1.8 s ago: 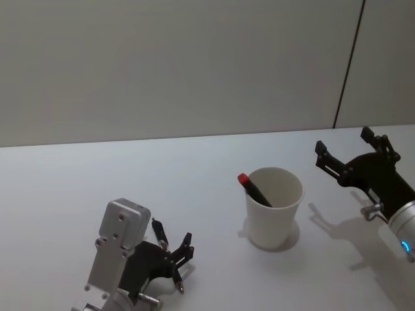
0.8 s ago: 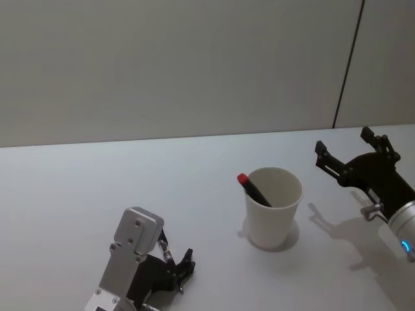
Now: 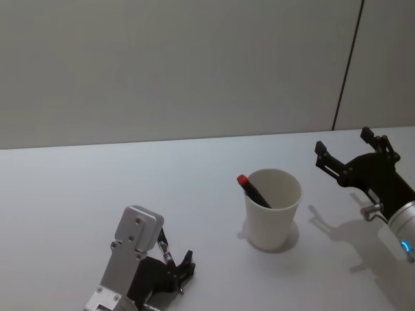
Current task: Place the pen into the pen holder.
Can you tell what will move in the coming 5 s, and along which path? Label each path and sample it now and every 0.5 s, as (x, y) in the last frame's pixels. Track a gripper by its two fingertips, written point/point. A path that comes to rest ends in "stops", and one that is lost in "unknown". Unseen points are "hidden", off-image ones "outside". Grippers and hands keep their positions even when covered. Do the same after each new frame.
black ballpoint pen: (167, 255) (167, 255) (167, 255) (167, 255) (167, 256) (168, 256) (169, 255) (169, 255) (170, 253) (171, 252) (169, 242)
robot's left gripper: (146, 244)/(188, 261) (147, 247)/(189, 264) (154, 250)/(186, 264) (157, 252)/(184, 263) (158, 253)/(181, 263) (160, 254)/(179, 262) (161, 255)/(176, 261) (162, 256)/(174, 260) (164, 257)/(172, 260) (164, 257)/(171, 260) (159, 251)/(166, 254)

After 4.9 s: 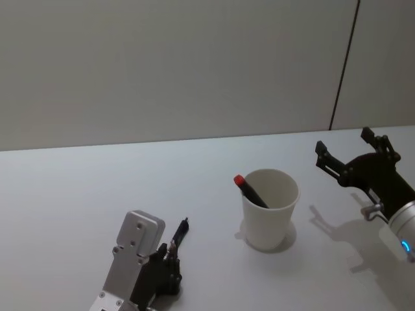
black ballpoint pen: (171, 251) (165, 208) (160, 165) (166, 115) (190, 73) (204, 70) (197, 88) (201, 96) (204, 99) stops
robot's left gripper: (162, 254)/(169, 257) (150, 221)/(157, 224) (146, 174)/(154, 176) (156, 116)/(165, 119) (187, 69)/(196, 73) (197, 74)/(206, 78) (188, 93)/(196, 97) (194, 100)/(202, 104) (197, 103)/(205, 106) stops
robot's right gripper: (319, 144)/(363, 130) (319, 144)/(363, 130) (319, 144)/(363, 130) (319, 144)/(363, 130) (310, 138)/(354, 122) (276, 115)/(319, 95) (266, 98)/(305, 83) (273, 109)/(301, 102) (279, 123)/(292, 122) (272, 113)/(284, 114) (245, 92)/(268, 91)

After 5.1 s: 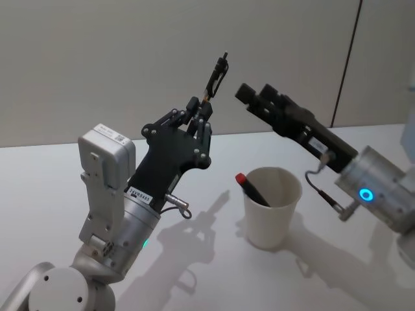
robot's right gripper: (240, 87)/(264, 86) (226, 65)/(251, 70) (213, 67)/(237, 74) (199, 71)/(223, 79) (193, 72)/(216, 81) (185, 72)/(207, 83) (185, 73)/(200, 80) (190, 76)/(195, 79) stops

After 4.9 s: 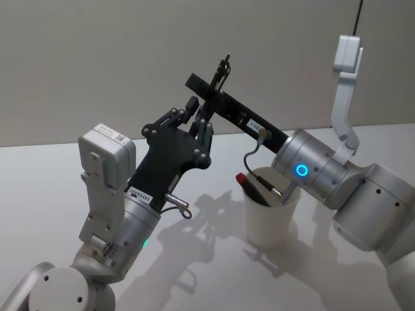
black ballpoint pen: (207, 102) (216, 87) (224, 72) hidden hidden hidden (324, 51) (313, 99) (305, 146) (303, 177) (305, 159)
robot's left gripper: (197, 102)/(208, 107) (187, 96)/(217, 108) (182, 94)/(229, 114) (179, 93)/(230, 115) stops
robot's right gripper: (192, 78)/(195, 79) (193, 77)/(196, 78) (218, 36)/(221, 38) outside outside outside (311, 12)/(316, 11) (291, 74)/(297, 71) (281, 129)/(286, 125) (279, 171)/(284, 166) (281, 150)/(286, 145)

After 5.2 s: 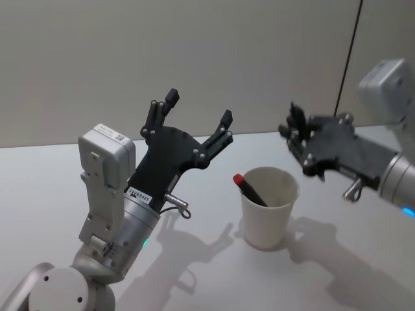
black ballpoint pen: (307, 141) (319, 69) (310, 92) (292, 102) (274, 112) (270, 152) (267, 191) (268, 188) stops
robot's right gripper: (282, 128)/(288, 122) (292, 49)/(299, 42) (283, 76)/(289, 69) (263, 109)/(269, 104) (248, 96)/(254, 90) (244, 109)/(250, 103) (236, 117)/(251, 102) (228, 127)/(258, 95) (254, 116)/(290, 79) (313, 117)/(352, 83) (377, 126)/outside

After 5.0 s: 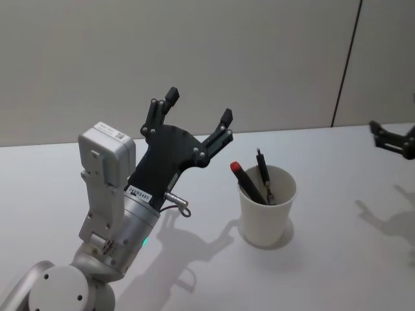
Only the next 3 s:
robot's left gripper: (179, 93)/(229, 114) (181, 102)/(227, 123) (173, 109)/(215, 130) stops
robot's right gripper: (377, 126)/outside outside (391, 140)/outside (360, 143)/(406, 125) (329, 145)/(374, 130) (319, 144)/(363, 130) (319, 144)/(363, 130)

